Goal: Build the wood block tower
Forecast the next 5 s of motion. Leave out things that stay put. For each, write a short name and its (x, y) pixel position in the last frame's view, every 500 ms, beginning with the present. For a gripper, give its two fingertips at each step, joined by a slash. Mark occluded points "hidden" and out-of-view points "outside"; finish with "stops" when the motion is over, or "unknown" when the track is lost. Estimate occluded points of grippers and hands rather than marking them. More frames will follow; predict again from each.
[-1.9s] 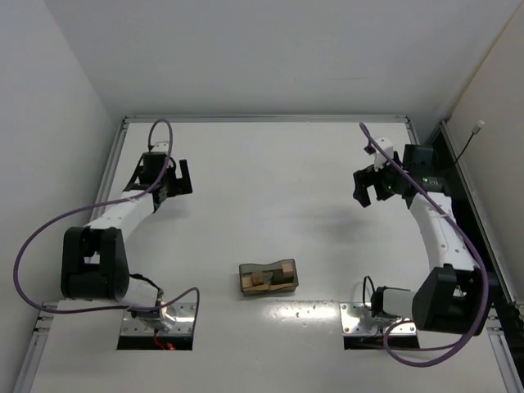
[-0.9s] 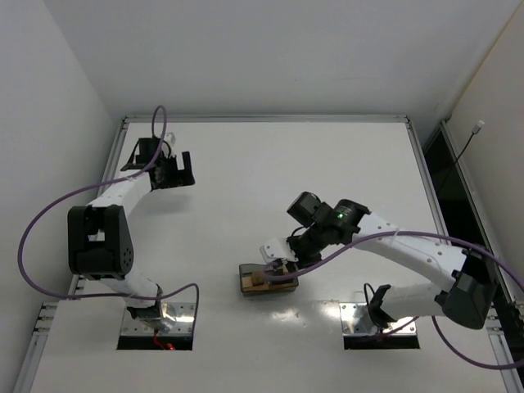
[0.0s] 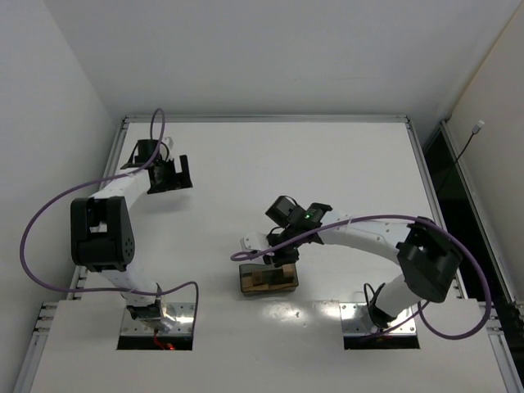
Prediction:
smoky clear plastic bin: (269, 277) (269, 272) (267, 234) (267, 176) (272, 184) (267, 200) (261, 196) (264, 186) (257, 184) (272, 149) (322, 149)
flat wooden plank: (255, 287) (257, 283) (255, 260) hidden (262, 183) (257, 201) (251, 201) (251, 198) (245, 205) (249, 209) (250, 210)
flat wooden plank: (282, 286) (283, 281) (280, 260) hidden (267, 186) (261, 204) (254, 204) (255, 206) hidden (260, 216) (260, 216)
thick rectangular wooden block: (254, 281) (254, 277) (253, 254) hidden (263, 186) (257, 205) (249, 207) (250, 209) (248, 225) stops
light wooden cube: (257, 278) (258, 273) (257, 251) hidden hidden hidden hidden hidden (220, 224) stops
light wooden cube: (287, 269) (289, 265) (287, 246) hidden hidden hidden hidden (265, 241) stops
dark brown cube: (268, 277) (268, 272) (267, 251) hidden hidden hidden hidden hidden hidden (272, 233) (272, 233)
dark brown arch block: (282, 278) (282, 272) (281, 251) hidden hidden (265, 258) stops
robot's left gripper: (168, 189)/(192, 185) (168, 191)/(192, 186) (167, 191)/(191, 186) (156, 191)/(180, 185) (144, 191)/(167, 181) (144, 192)/(166, 182) (144, 192)/(165, 181) (145, 195)/(165, 183) stops
robot's right gripper: (274, 266)/(274, 264) (277, 265)/(277, 265) (278, 220)/(278, 220) (284, 178)/(284, 178) (283, 183)/(283, 183) (276, 196)/(276, 196) (264, 192)/(264, 192) (268, 182)/(268, 182) (260, 182)/(260, 182) (286, 143)/(286, 143) (330, 143)/(330, 143)

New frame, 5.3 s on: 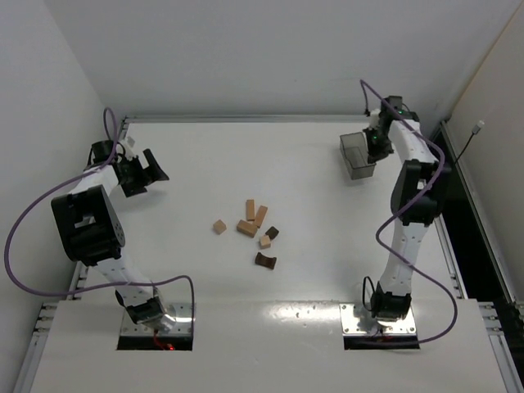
smoky clear plastic bin: (357, 156) (370, 146) stops
robot's left gripper: (149, 188)/(169, 177) (152, 189)/(171, 178) (153, 188)/(171, 178) (161, 185)/(184, 180) (222, 187)/(245, 195) (243, 200)/(267, 210) (247, 212)/(272, 221) (249, 216)/(273, 226) (249, 205)/(274, 212) (244, 206)/(265, 211) (256, 210)/(264, 213)
robot's right gripper: (368, 161)/(368, 161) (379, 152)/(379, 152) (377, 157)/(394, 156) (369, 137)/(397, 133) (355, 183)/(381, 178) (358, 184)/(384, 179) (358, 185)/(385, 180) (359, 186)/(386, 181) (359, 188)/(386, 184) stops

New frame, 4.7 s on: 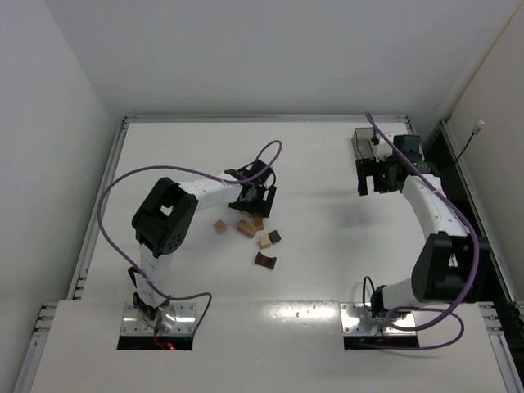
flat wooden plank: (251, 208) (253, 208) (252, 196) (250, 185) (251, 185) (251, 184) (251, 184) (251, 183) (251, 183) (250, 184) (244, 187)
flat wooden plank: (258, 219) (257, 217) (256, 205) (254, 193) stops
robot's left gripper: (245, 210)/(265, 216) (258, 209)/(265, 212) (253, 189)/(261, 190) (247, 186)/(267, 186) (245, 185)/(262, 186) (247, 181)/(255, 182) (243, 184)/(249, 184) (243, 184)/(249, 184) (250, 175)/(256, 175) (250, 180)/(258, 180) (253, 182)/(253, 182)

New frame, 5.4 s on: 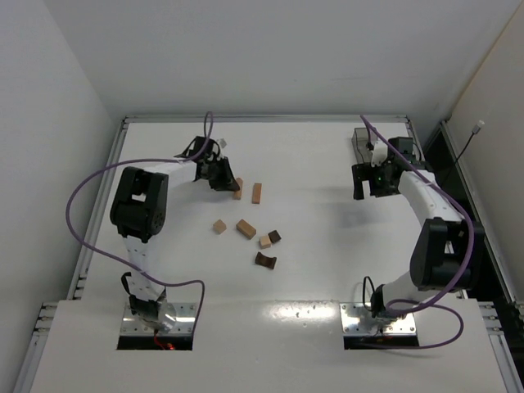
flat wooden plank: (238, 189) (244, 194) (246, 192) (246, 192) (246, 192) (246, 192) (248, 192) (253, 192) (253, 192) (253, 192) hidden
robot's left gripper: (240, 189)/(241, 188) (244, 198)/(245, 197) (247, 192)/(247, 192) (242, 192)/(249, 189) (238, 193)/(244, 190) (243, 194)/(249, 192) (248, 193)/(254, 190) (251, 194)/(258, 192) (244, 194)/(252, 192) (188, 166)/(201, 161) (155, 181)/(177, 173)
robot's right gripper: (354, 196)/(379, 193) (353, 197)/(378, 193) (353, 197)/(378, 194) (353, 198)/(378, 194) (353, 198)/(378, 194) (353, 198)/(378, 195) (353, 199)/(378, 195) (353, 199)/(378, 195) (352, 199)/(377, 195) (315, 207)/(333, 192) (252, 229)/(260, 206)

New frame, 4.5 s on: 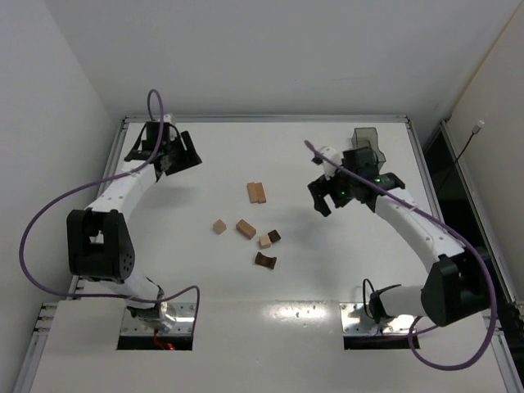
robot's left gripper: (188, 166)/(201, 161) (155, 181)/(177, 173) (147, 185)/(170, 176) (140, 187)/(163, 177) stops
robot's right gripper: (315, 207)/(333, 192) (252, 229)/(260, 206) (216, 227)/(229, 207) (216, 242)/(228, 223) (214, 232)/(223, 220) (215, 228)/(219, 223) (238, 186)/(244, 182) (260, 184)/(265, 183) (252, 185)/(258, 184) stops

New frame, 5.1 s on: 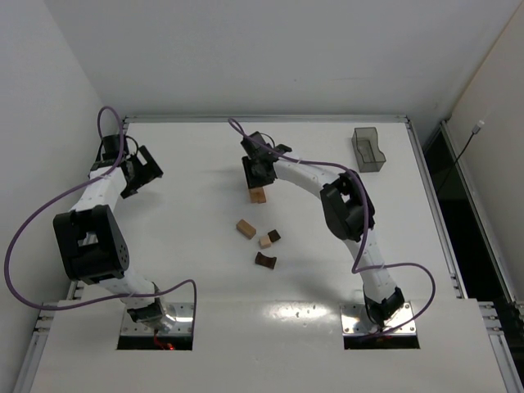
light wooden cube: (264, 242) (264, 242) (264, 242) hidden hidden hidden (264, 242) hidden hidden hidden (262, 207)
robot's right gripper: (251, 187)/(257, 186) (249, 187)/(258, 185) (246, 188)/(263, 180) (268, 250)/(273, 236) (271, 257)/(268, 243) (261, 243)/(258, 231) (268, 249)/(264, 237) (268, 248)/(263, 235) (265, 248)/(261, 237) (262, 244)/(260, 239) (259, 207)/(263, 203)

